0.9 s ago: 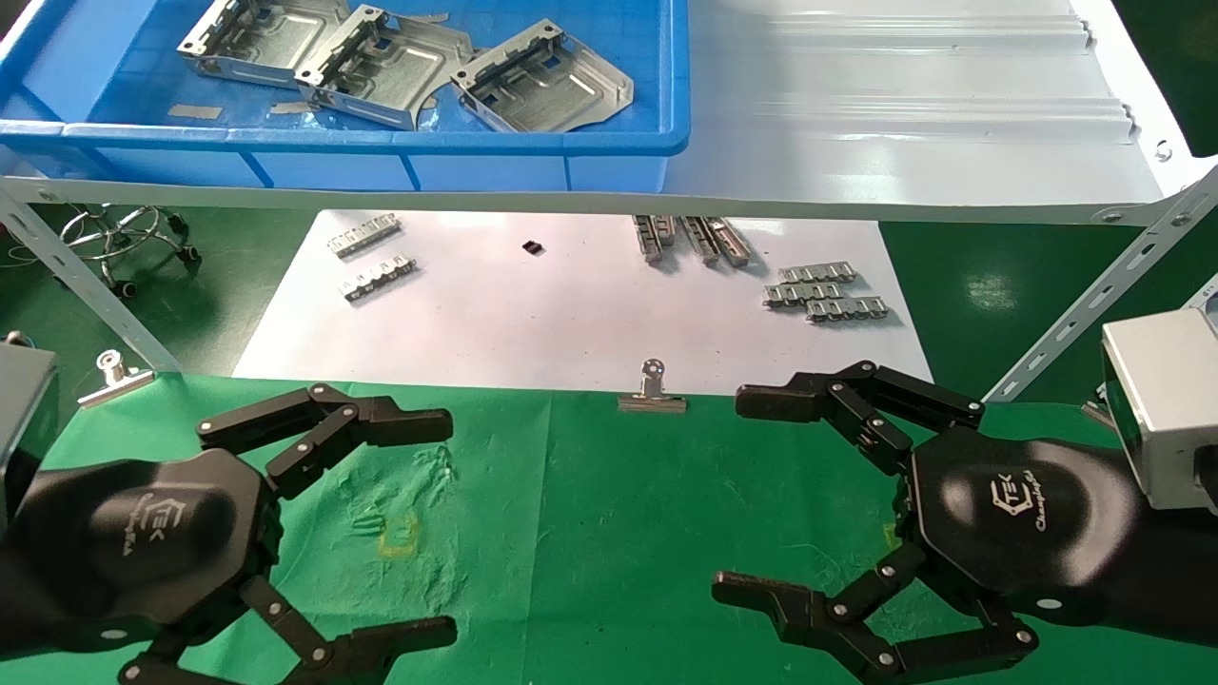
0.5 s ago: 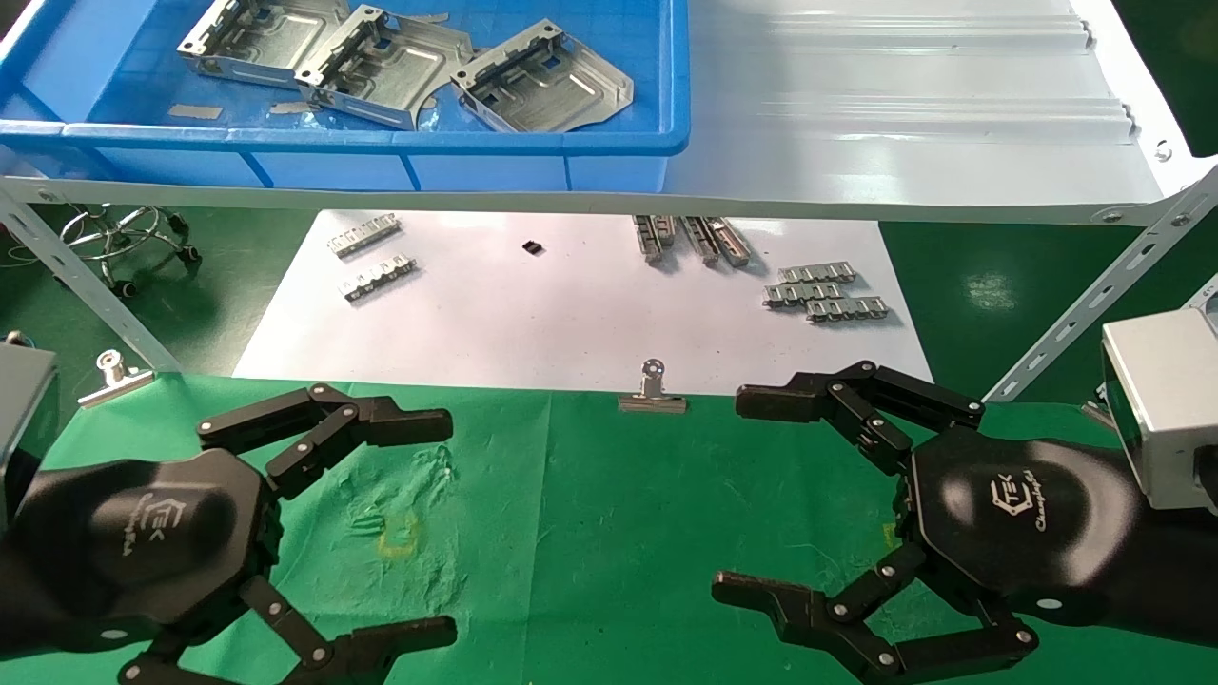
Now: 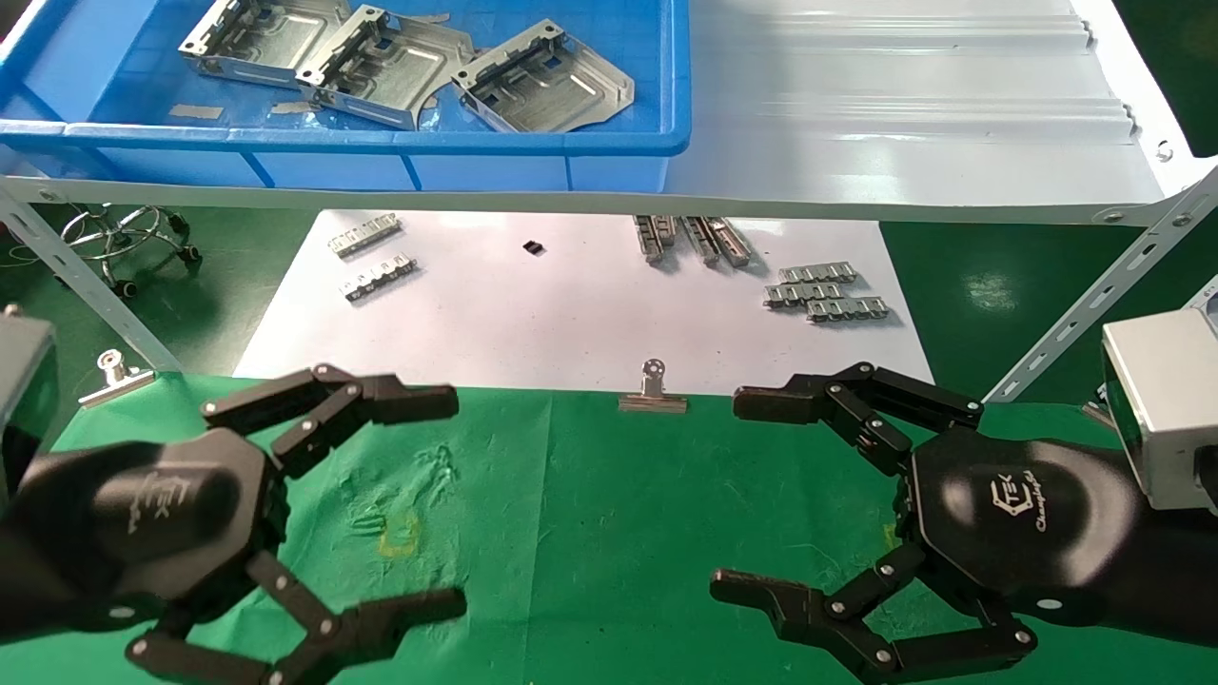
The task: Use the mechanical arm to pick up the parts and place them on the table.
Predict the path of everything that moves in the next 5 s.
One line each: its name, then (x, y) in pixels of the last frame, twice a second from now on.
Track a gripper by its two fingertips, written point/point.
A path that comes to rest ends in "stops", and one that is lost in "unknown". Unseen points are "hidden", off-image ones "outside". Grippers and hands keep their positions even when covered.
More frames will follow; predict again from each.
silver metal bracket: (384, 67) (384, 67) (384, 67) (384, 67) (385, 67) (387, 67) (389, 67) (386, 64) (380, 58) (365, 243) (372, 558)
robot's left gripper: (429, 561)/(424, 409) (448, 253)/(402, 164) (424, 83)/(363, 29) (372, 27)/outside (368, 60)/(300, 20) (370, 73)/(317, 41) (368, 70)/(342, 53) (349, 27)/(339, 21) (345, 0)/outside (350, 214)/(347, 201) (377, 510)/(378, 497)
robot's right gripper: (664, 591)/(680, 415) (653, 572)/(669, 427) (640, 529)/(649, 457) (638, 500)/(641, 482) stops

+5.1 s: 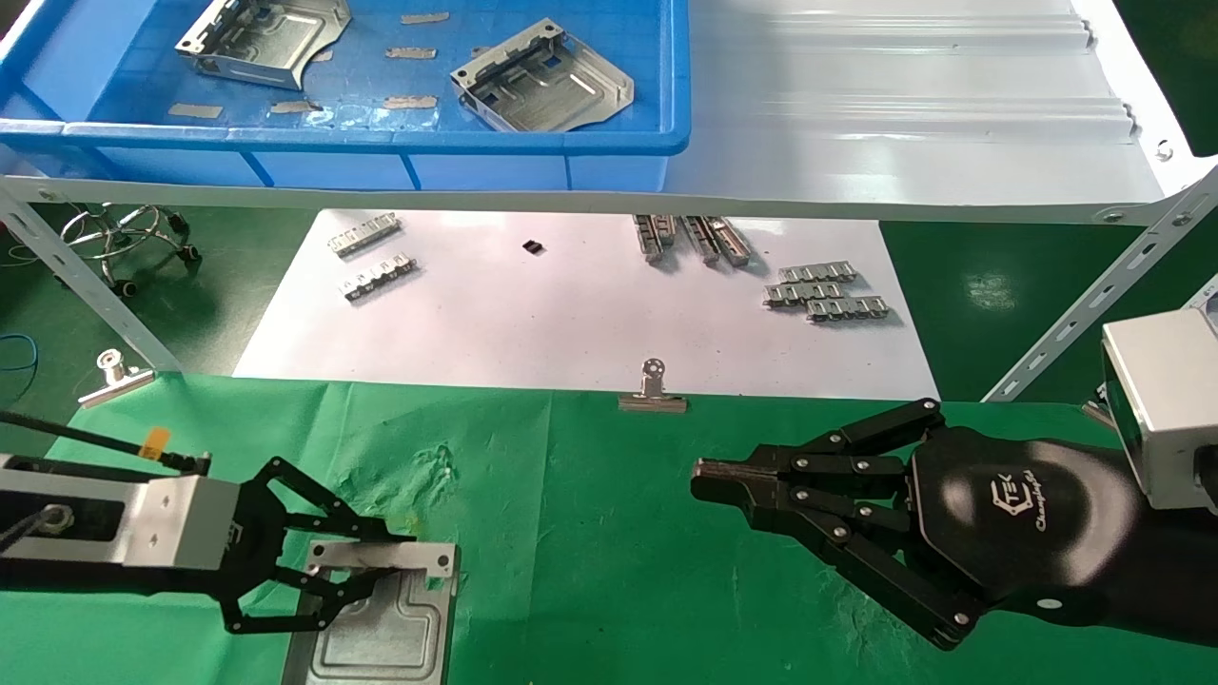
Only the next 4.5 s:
silver metal bracket: (375, 624) (375, 592) (375, 556) (398, 537) stops
robot's left gripper: (379, 538)/(381, 526) (383, 548)/(385, 537) (397, 517)/(398, 511) (395, 507)/(397, 498) (392, 503)/(395, 465) (396, 508)/(393, 430) (413, 515)/(405, 414) (421, 528)/(413, 413) (417, 573)/(415, 434) (408, 653)/(417, 477)
robot's right gripper: (639, 495)/(640, 486) (639, 495)/(640, 486) (639, 495)/(640, 486) (639, 495)/(640, 486) (639, 495)/(640, 486) (639, 495)/(640, 485) (639, 511)/(644, 471) (646, 552)/(659, 439) (660, 584)/(677, 419) (665, 592)/(682, 414)

